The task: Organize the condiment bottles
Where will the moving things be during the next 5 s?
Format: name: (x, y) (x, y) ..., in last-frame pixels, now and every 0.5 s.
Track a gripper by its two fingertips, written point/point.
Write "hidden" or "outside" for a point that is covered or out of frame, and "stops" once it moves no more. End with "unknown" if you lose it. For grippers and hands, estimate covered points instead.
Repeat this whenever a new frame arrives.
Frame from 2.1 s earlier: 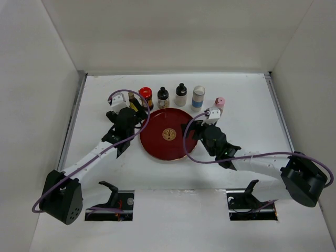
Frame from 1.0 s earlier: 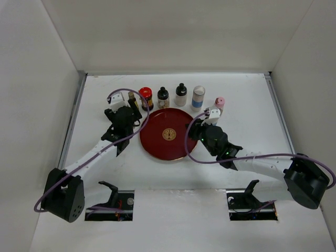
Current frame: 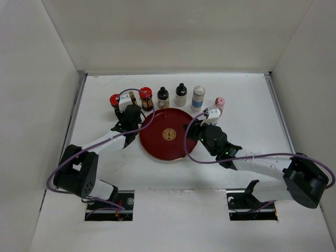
silver-lidded shaker with blue label: (212, 119) (212, 119) (212, 119) (212, 119) (212, 119) (212, 119) (208, 117) (195, 113) (177, 113) stops
robot's left gripper: (126, 116)/(133, 114) (146, 103)/(155, 102) (156, 108)/(164, 108) (155, 107)/(169, 106) (142, 109)/(158, 106) (140, 120)/(155, 117) (136, 120)/(151, 116) (129, 122)/(142, 116) (125, 122)/(139, 115) (117, 122)/(131, 113) (109, 111)/(125, 102)
robot's right gripper: (184, 125)/(190, 124) (187, 123)/(191, 122) (191, 121)/(194, 121) (190, 120)/(198, 120) (201, 113)/(211, 114) (209, 109)/(225, 112) (208, 112)/(219, 113) (187, 105)/(199, 104) (171, 107)/(182, 105) (175, 103)/(189, 101) (185, 125)/(196, 124)

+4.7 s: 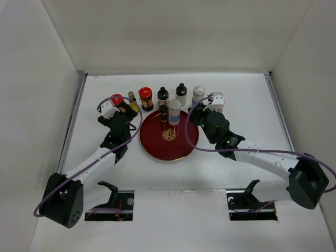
red-lidded sauce jar: (118, 106) (118, 106) hidden hidden hidden hidden hidden hidden (155, 121) stops
robot's left gripper: (113, 114)/(127, 105) (108, 111)/(124, 103) (109, 104)/(124, 98) (110, 102)/(122, 97) (114, 107)/(128, 103) (144, 116)/(158, 117) (147, 116)/(162, 115) (142, 114)/(159, 112) (137, 114)/(154, 111) stops
robot's right gripper: (188, 108)/(192, 108) (184, 125)/(196, 124) (183, 125)/(195, 123) (183, 125)/(194, 123) (182, 125)/(194, 123) (188, 122)/(200, 121) (192, 120)/(196, 120) (182, 94)/(191, 95) (176, 90)/(186, 90) (178, 86)/(185, 86) (180, 85)/(184, 84)

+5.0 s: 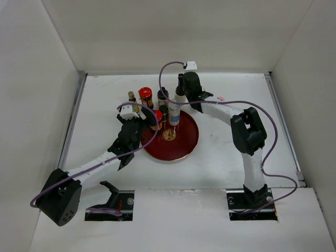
black-capped bottle of white powder: (181, 94) (187, 81) (194, 107) (189, 121) (187, 124) stops
black-capped bottle of brown spice: (163, 98) (163, 98) (163, 98) (163, 98) (163, 98) (163, 98) (163, 98) (163, 98) (160, 81) (141, 109) (143, 134)
robot's left gripper: (137, 113)/(153, 110) (138, 114)/(154, 111) (137, 114)/(153, 111) (139, 110)/(156, 107) (141, 98)/(155, 95) (153, 90)/(165, 89) (159, 89)/(168, 88) (161, 90)/(165, 90) (155, 63)/(161, 63) (133, 105)/(139, 104) (136, 123)/(142, 123)
robot's right gripper: (180, 85)/(184, 84) (189, 68)/(194, 68) (196, 94)/(201, 94) (190, 110)/(194, 109) (183, 113)/(193, 112) (192, 113)/(204, 113) (194, 117)/(205, 117) stops

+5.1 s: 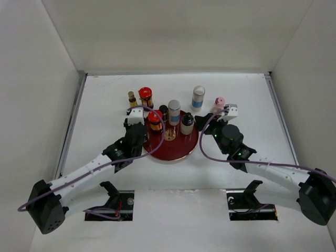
red-lidded sauce jar: (146, 99) (146, 99) (146, 99) (146, 99) hidden hidden hidden (150, 89) (157, 104) hidden (169, 129)
robot's left gripper: (136, 124)/(142, 124) (142, 125)/(147, 125) (139, 126)/(153, 125) (135, 97)/(141, 95) (138, 93)/(155, 90) (138, 90)/(153, 87) (140, 93)/(152, 92) (142, 86)/(155, 84) (144, 88)/(160, 88) (160, 117)/(174, 120) (163, 120)/(176, 123)

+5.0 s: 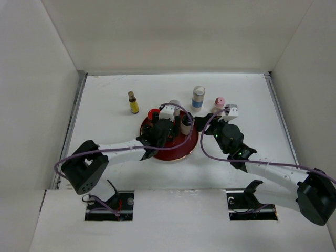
small yellow-labelled bottle: (133, 103) (133, 103) (133, 103) hidden (133, 103) (134, 103) (141, 88) (157, 115) (159, 136) (160, 140) (161, 139)
robot's left gripper: (163, 120)/(176, 122) (164, 115)/(180, 118) (149, 98)/(164, 97) (124, 91)/(137, 87) (125, 91)/(135, 88) (129, 94)/(134, 92) (133, 78)/(139, 77) (152, 108)/(158, 108) (158, 122)/(164, 123) (158, 129)/(164, 130) (154, 128)/(168, 131)
robot's right gripper: (195, 117)/(207, 117) (195, 117)/(207, 117) (196, 116)/(207, 117) (196, 117)/(205, 118) (196, 118)/(205, 118) (196, 118)/(205, 119) (195, 118)/(205, 119) (196, 118)/(205, 118) (197, 117)/(205, 118) (195, 117)/(205, 117) (194, 102)/(208, 104)

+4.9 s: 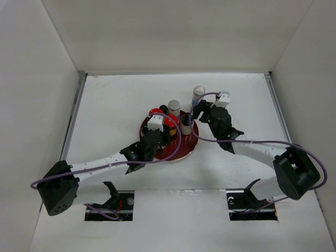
silver-lidded shaker with blue label: (198, 98) (198, 98) (198, 98) (205, 90) (197, 111) (182, 132) (172, 141) (170, 145) stops
robot's left gripper: (156, 129)/(168, 131) (146, 118)/(164, 120) (132, 121)/(149, 119) (130, 121)/(147, 118) (127, 121)/(143, 118) stops
robot's right gripper: (194, 106)/(207, 108) (192, 94)/(207, 95) (193, 92)/(204, 93) (200, 88)/(211, 88) (203, 97)/(215, 96) (176, 130)/(187, 126) (166, 138)/(176, 134) (166, 141)/(177, 136) (180, 122)/(190, 119) (213, 98)/(226, 102) (215, 97)/(226, 100)

